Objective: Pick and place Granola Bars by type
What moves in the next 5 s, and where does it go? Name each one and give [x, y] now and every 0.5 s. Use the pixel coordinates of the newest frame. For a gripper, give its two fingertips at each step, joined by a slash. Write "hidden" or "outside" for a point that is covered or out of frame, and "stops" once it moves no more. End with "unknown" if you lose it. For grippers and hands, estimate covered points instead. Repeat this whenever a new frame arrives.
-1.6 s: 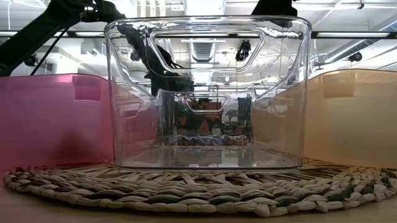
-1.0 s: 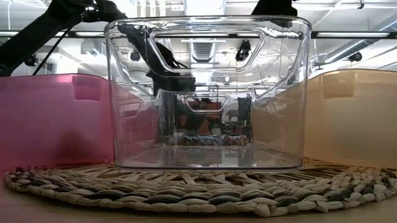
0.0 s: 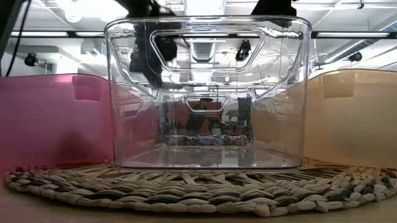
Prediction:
granola bar with red wrapper ends: [153, 93] [129, 68] [105, 43] [101, 66] hidden hidden hidden hidden hidden hidden hidden
robot's left gripper: [157, 87]/[159, 86] [135, 43]/[135, 39] [80, 25]/[74, 17] [64, 80]/[56, 76] [82, 92]/[70, 87] [88, 94]/[74, 89] [87, 86]/[87, 86] [127, 49]/[127, 49] [159, 24]/[159, 24] [155, 30]/[155, 30] [147, 16]/[147, 16]

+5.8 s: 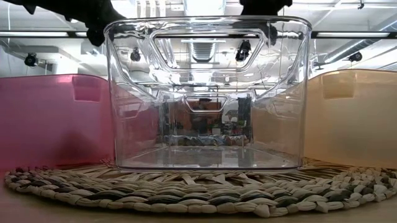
robot's right gripper: [231, 37]/[231, 37] [218, 47]/[218, 47] [223, 47]/[223, 47] [227, 54]/[228, 54] [227, 76]/[232, 81] [227, 90]/[238, 95] [226, 94]/[238, 99] [231, 118]/[243, 120] [236, 131]/[248, 131] [237, 140]/[249, 139] [239, 143]/[250, 142]

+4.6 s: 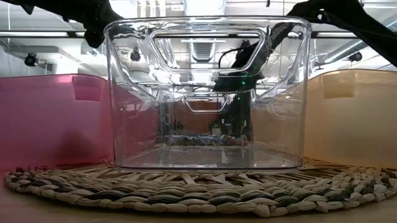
granola bar with orange wrapper ends: [232, 141] [232, 141] [232, 141] [233, 137] [238, 111] [250, 70] [280, 40] [311, 28] [342, 35] [359, 48] hidden
robot's right gripper: [238, 141]/[250, 140] [239, 143]/[249, 142] [243, 143]/[246, 143] [244, 142]/[246, 142] [245, 119]/[247, 119] [253, 74]/[254, 75] [279, 44]/[280, 46] [313, 30]/[313, 32] [354, 43]/[353, 46] [381, 61]/[378, 64] [392, 98]/[389, 100]

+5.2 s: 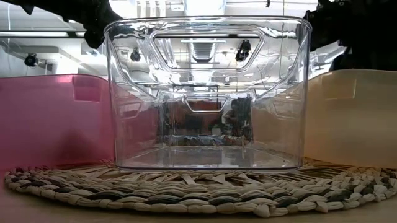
robot's left gripper: [133, 28]/[133, 28] [133, 28]/[133, 28] [133, 28]/[133, 28] [134, 27]/[134, 27] [139, 34]/[139, 34] [152, 34]/[153, 29] [164, 48]/[163, 43] [170, 65]/[167, 61] [174, 89]/[167, 88] [175, 117]/[164, 117] [180, 129]/[169, 130]
robot's right gripper: [390, 98]/[388, 101] outside/[392, 108] [341, 53]/[335, 69] [281, 7]/[283, 19] [273, 8]/[275, 14] [271, 12]/[274, 20] [273, 10]/[275, 18] outside outside outside outside

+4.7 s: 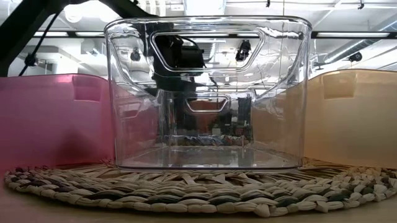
granola bar with purple wrapper ends: [191, 140] [191, 140] [191, 140] [191, 140] [191, 140] [190, 138] [189, 136] [188, 134] [197, 98] [207, 62] [212, 38]
robot's left gripper: [177, 123]/[166, 124] [180, 131]/[169, 133] [179, 138]/[168, 140] [175, 142]/[165, 143] [169, 143]/[164, 143] [167, 143]/[163, 143] [167, 142]/[164, 142] [169, 139]/[165, 139] [176, 119]/[174, 119] [200, 70]/[198, 69] [203, 34]/[201, 32]

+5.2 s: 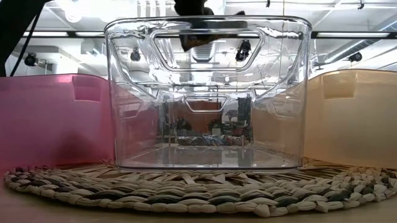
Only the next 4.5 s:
granola bar with purple wrapper ends: [213, 32] [208, 64] [206, 92] [205, 119] [203, 141] stops
robot's left gripper: [201, 35]/[199, 32] [192, 61]/[191, 57] [200, 66]/[198, 60] [202, 68]/[198, 60] [199, 39]/[199, 39] outside outside outside [162, 4]/[162, 4] [162, 5]/[162, 5]
robot's right gripper: outside outside outside outside outside outside [250, 26]/[250, 27] [240, 67]/[240, 68] [229, 88]/[231, 89] [221, 100]/[229, 103]

